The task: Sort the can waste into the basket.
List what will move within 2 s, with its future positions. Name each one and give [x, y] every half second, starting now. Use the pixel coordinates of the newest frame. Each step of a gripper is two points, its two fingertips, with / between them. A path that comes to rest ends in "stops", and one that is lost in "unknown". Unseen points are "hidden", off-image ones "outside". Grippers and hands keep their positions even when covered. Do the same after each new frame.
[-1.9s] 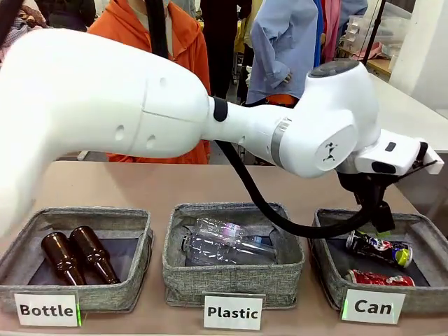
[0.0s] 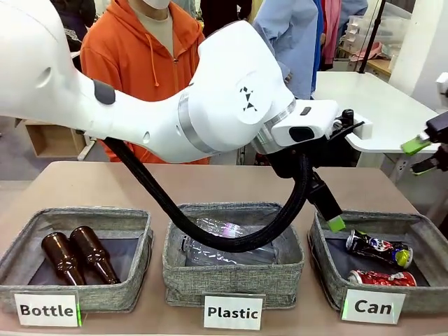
robot's left gripper: [340, 227]/[321, 200] [312, 196]/[296, 184] [190, 173]/[187, 193] [136, 161]/[141, 185] [145, 168]/[148, 192]
robot's right gripper: [408, 174]/[398, 152] [390, 175]/[383, 152] [339, 184]/[336, 157] [320, 192]/[315, 161] [320, 191]/[316, 161]

